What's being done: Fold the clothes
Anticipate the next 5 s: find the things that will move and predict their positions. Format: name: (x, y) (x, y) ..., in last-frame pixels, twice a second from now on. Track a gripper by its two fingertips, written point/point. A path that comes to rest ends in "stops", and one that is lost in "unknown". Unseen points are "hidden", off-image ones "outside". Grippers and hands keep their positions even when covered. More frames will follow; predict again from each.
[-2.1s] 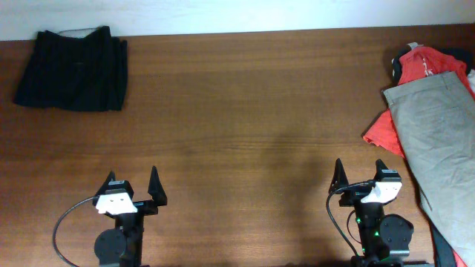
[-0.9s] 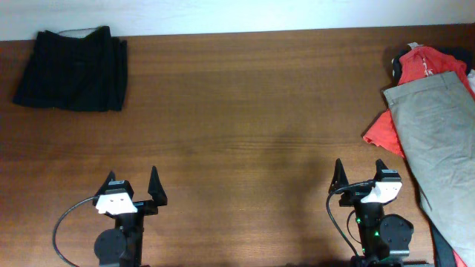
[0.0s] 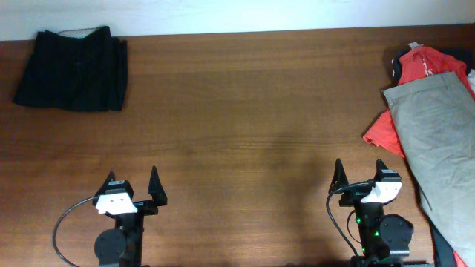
khaki shorts: (442, 148) (442, 148) (442, 148) (442, 148) (442, 148) (442, 148) (442, 148) (442, 148) (444, 145) (425, 134) (307, 135)
robot's right gripper: (339, 160)/(377, 160) (339, 160)/(377, 160) (320, 166)/(352, 152) (331, 159)/(367, 144) (339, 68)/(375, 70) (402, 78)/(439, 92) (384, 79)/(416, 83) (381, 94)/(406, 95) (399, 95)/(399, 95) (396, 56)/(396, 56) (190, 86)/(190, 86)

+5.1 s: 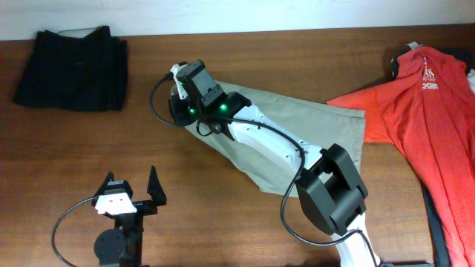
khaki shorts: (284, 136) (257, 145) (245, 148) (245, 148) (245, 148) (245, 148) (245, 148) (245, 148) (245, 148) (245, 148) (257, 144)
red t-shirt: (430, 128) (430, 128) (430, 128) (430, 128) (430, 128) (432, 129) (440, 134) stops
robot's right gripper: (172, 103)/(174, 102) (146, 121)/(153, 117) (255, 71)/(281, 79) (341, 90)/(359, 101) (337, 98)/(352, 107) (354, 112)/(355, 112) (435, 116)/(439, 121) (365, 103)/(394, 122) (324, 146)/(355, 155) (311, 149)/(336, 155) (328, 149)/(329, 149)

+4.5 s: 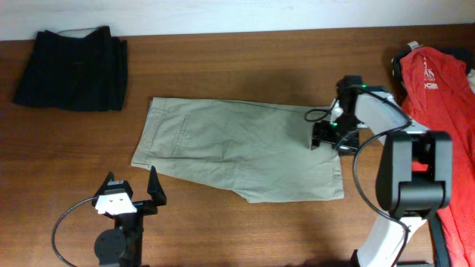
khaki shorts: (245, 148) (257, 144) (269, 140) stops
robot's left gripper: (113, 174)/(151, 169) (113, 174)/(151, 169) (113, 174)/(151, 169) (113, 174)/(151, 169) (113, 174)/(151, 169) (113, 174)/(151, 169) (113, 174)/(151, 169) (125, 161)/(167, 170) (146, 141)/(181, 151) (141, 137)/(176, 131) (153, 125)/(184, 119)
robot's right gripper: (311, 149)/(336, 155) (328, 149)/(329, 149) (332, 113)/(363, 125) (334, 125)/(342, 128) (353, 143)/(365, 146) (396, 71)/(431, 90) (414, 69)/(448, 91) stops

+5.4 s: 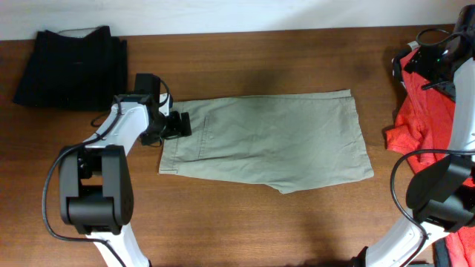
khaki shorts: (269, 140) (269, 140) (237, 139) (203, 137) (186, 132) (183, 124) (181, 123) (197, 121) (203, 118) (208, 116) (209, 116)
robot's left gripper: (159, 136)/(189, 130) (161, 138)/(184, 135) (178, 137)/(181, 137) (115, 152)/(115, 152) (155, 93)/(155, 93) (149, 95)/(149, 95) (134, 89)/(134, 89) (176, 69)/(176, 69) (223, 92)/(223, 92) (233, 96)/(241, 94) (235, 104)/(244, 103)

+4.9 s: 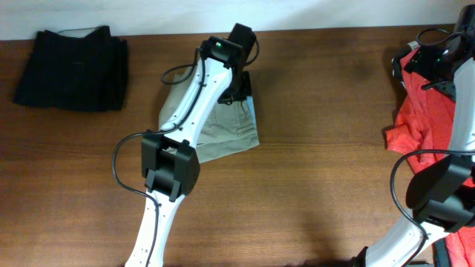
robot's left gripper: (228, 99)/(237, 98) (238, 98)/(238, 98) (240, 101)/(240, 101) (250, 105)/(250, 105) (245, 101)/(245, 101) (261, 137)/(261, 137) (255, 81)/(255, 81) (224, 69)/(224, 69) (205, 63)/(208, 63) (185, 86)/(185, 86) (146, 74)/(146, 74)

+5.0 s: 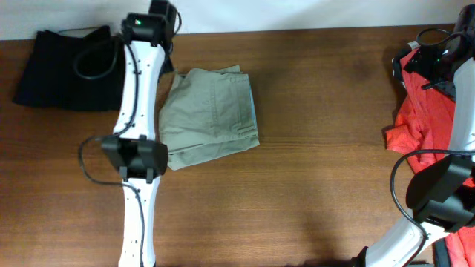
khaki shorts: (209, 116) (209, 116) (208, 122) (208, 122) (208, 122) (208, 122) (198, 123) (192, 137) (189, 140) stops
robot's left gripper: (145, 79)/(145, 79) (183, 122)/(183, 122) (194, 138)/(194, 138) (148, 87)/(173, 78) (160, 103)/(180, 97) (170, 100)/(178, 98) (164, 103)/(164, 103) (146, 133)/(146, 133) (108, 128)/(139, 118) (130, 123)/(146, 118) (130, 124)/(145, 118)

